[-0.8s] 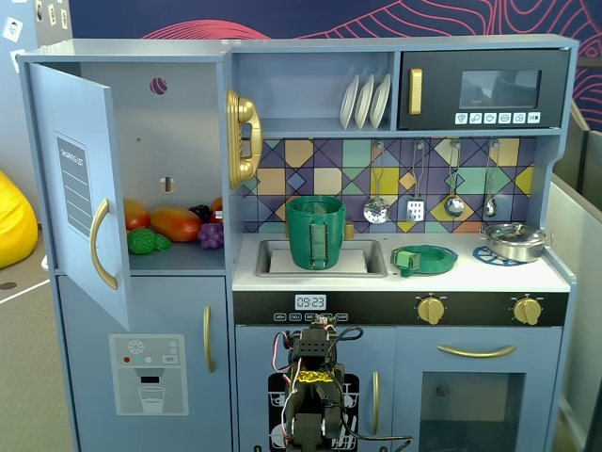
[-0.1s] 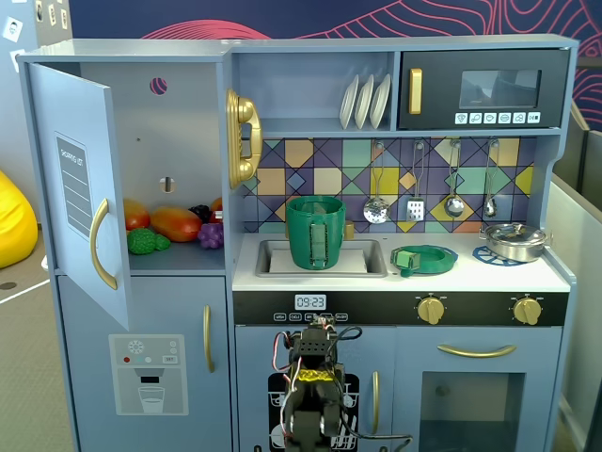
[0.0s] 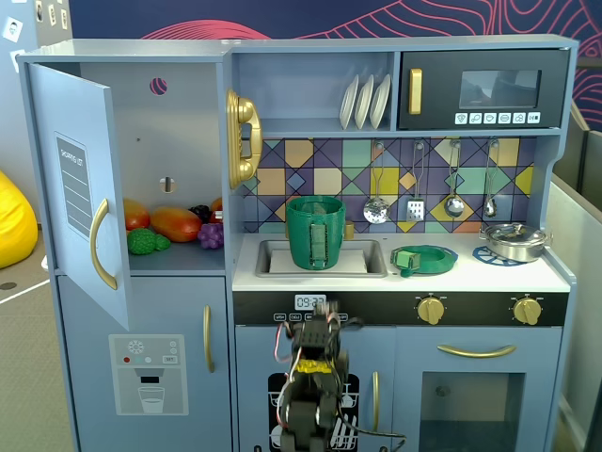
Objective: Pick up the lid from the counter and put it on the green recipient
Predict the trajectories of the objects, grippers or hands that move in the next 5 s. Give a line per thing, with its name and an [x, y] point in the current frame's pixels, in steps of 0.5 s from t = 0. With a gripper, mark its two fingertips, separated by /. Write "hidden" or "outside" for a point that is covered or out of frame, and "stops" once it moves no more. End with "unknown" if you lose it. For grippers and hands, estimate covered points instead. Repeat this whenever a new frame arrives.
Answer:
green plastic lid: [424, 260] [424, 260] [424, 260] [424, 260] [424, 260] [425, 260] [420, 258] [411, 236] [383, 190] [337, 182] [316, 186]
black robot gripper: [321, 317]/[328, 318] [346, 245]/[356, 247] [379, 243]/[395, 249] [386, 248]/[406, 255] [393, 253]/[416, 261] [398, 255]/[419, 262] [398, 254]/[415, 260] [392, 233]/[409, 238] [366, 191]/[383, 194] [326, 184]/[344, 186] [308, 187]/[326, 188]

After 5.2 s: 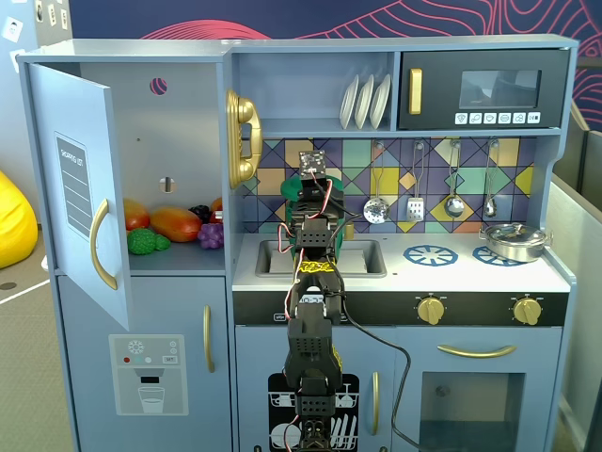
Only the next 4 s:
green plastic lid: [312, 188] [314, 195] [315, 202] stops
black robot gripper: [305, 189]/[323, 190] [307, 196]/[325, 197] [307, 202]/[325, 203] [308, 204]/[326, 205] [291, 199]/[325, 202] [307, 222]/[329, 225] [316, 263]/[328, 264] [319, 310]/[328, 311] [319, 328]/[326, 328]

